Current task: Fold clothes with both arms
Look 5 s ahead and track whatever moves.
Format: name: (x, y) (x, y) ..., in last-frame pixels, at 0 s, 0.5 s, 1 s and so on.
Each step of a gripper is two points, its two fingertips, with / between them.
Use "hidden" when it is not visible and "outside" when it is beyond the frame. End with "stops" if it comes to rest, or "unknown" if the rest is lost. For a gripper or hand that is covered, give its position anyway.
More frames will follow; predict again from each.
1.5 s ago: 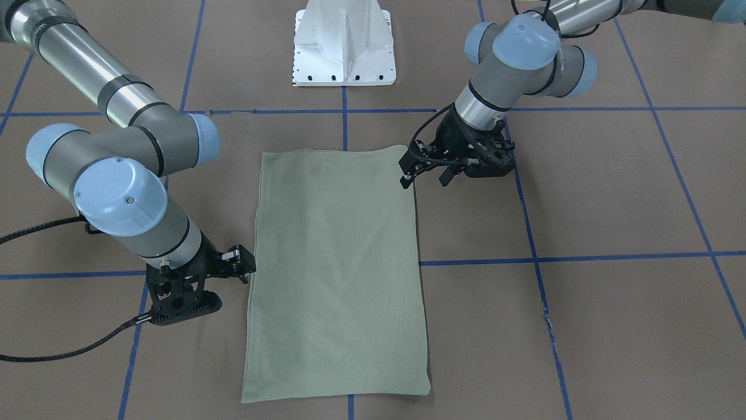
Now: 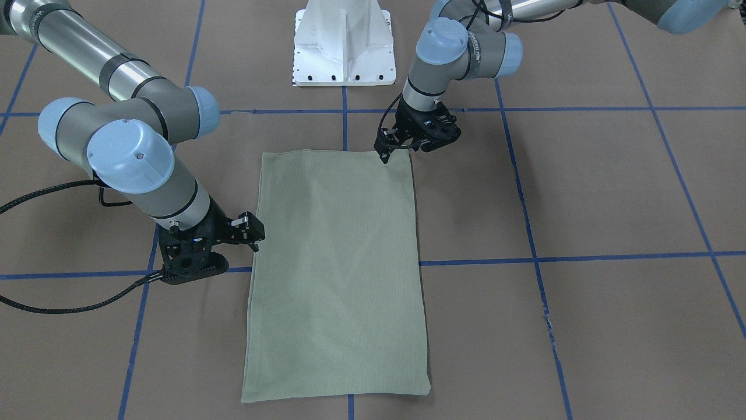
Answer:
robot's left gripper: (412, 150)/(383, 161) (410, 152)/(385, 162) (408, 154)/(387, 162) (407, 154)/(387, 161) (404, 152)/(385, 159) (401, 154)/(388, 159) (397, 159)/(395, 160) (394, 157)/(393, 157) (386, 138)/(385, 139) stops
robot's right gripper: (255, 248)/(208, 259) (254, 249)/(208, 260) (254, 249)/(207, 260) (253, 249)/(207, 261) (252, 250)/(205, 261) (252, 253)/(205, 264) (254, 253)/(208, 264) (281, 230)/(238, 236) (304, 181)/(265, 179) (305, 162)/(272, 152) (300, 160)/(269, 146)

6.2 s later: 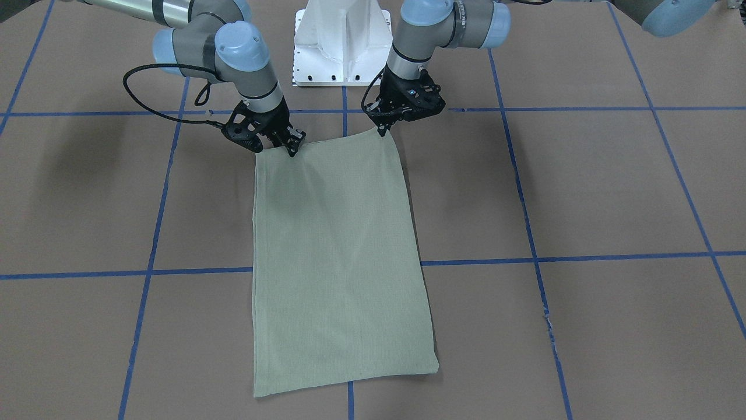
pale green cloth: (338, 260) (338, 254) (338, 248) (340, 226) (342, 200) (344, 207) (346, 220) (348, 230) (348, 236) (348, 242) (349, 243)
robot's left gripper: (382, 134)/(381, 135) (382, 135)/(381, 135) (378, 126)/(377, 126) (367, 81)/(366, 81) (377, 74)/(376, 74) (398, 116)/(397, 117) (400, 151)/(399, 151) (416, 203)/(415, 203) (417, 223)/(416, 224) (439, 258)/(426, 264) (469, 262)/(432, 281)
robot's right gripper: (296, 155)/(277, 146) (290, 148)/(290, 147) (293, 142)/(292, 142) (293, 106)/(292, 106) (294, 96)/(293, 96) (300, 139)/(299, 139) (304, 194)/(302, 194) (310, 226)/(308, 225) (314, 240)/(313, 240) (312, 274)/(300, 268) (306, 302)/(272, 285)

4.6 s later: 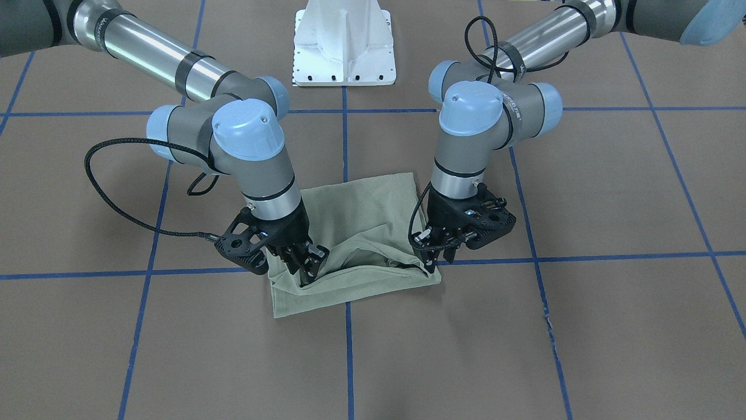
robot's left gripper: (445, 261)/(428, 269) (469, 262)/(432, 280) (490, 261)/(451, 275) (546, 268)/(505, 281) (560, 265)/(519, 278) (561, 265)/(520, 278) (561, 265)/(520, 277) (606, 266)/(561, 273) (726, 242)/(673, 240) outside outside
robot's right gripper: (311, 279)/(297, 272) (307, 303)/(270, 285) (331, 264)/(291, 251) (353, 228)/(312, 224) (355, 252)/(313, 251) (339, 289)/(295, 287) (316, 315)/(269, 313) (244, 323)/(193, 324) (120, 305)/(61, 311) outside outside

